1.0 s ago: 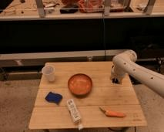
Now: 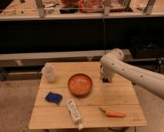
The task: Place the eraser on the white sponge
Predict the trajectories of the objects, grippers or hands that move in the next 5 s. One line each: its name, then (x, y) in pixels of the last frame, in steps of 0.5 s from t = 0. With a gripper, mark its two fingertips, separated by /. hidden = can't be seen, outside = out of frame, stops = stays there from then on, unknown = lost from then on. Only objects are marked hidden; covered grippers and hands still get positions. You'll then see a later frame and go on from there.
robot's right gripper: (104, 82)/(102, 81) (97, 81)/(95, 81) (96, 80)/(90, 79) (91, 79)/(85, 78) (84, 78)/(82, 78) (78, 79)/(76, 79) (71, 81)/(69, 81) (67, 83)/(65, 84) (65, 86)/(63, 86) (64, 89)/(62, 89) (63, 91)/(61, 91)

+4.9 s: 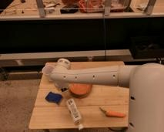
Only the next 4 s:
robot's right gripper: (63, 90)/(61, 91) (62, 92)/(60, 93) (61, 93)/(59, 94) (60, 94)/(58, 95) (59, 95)/(57, 96) (58, 96)/(57, 97) (58, 97)/(57, 98) (59, 98)/(57, 99) (62, 96)/(54, 102)

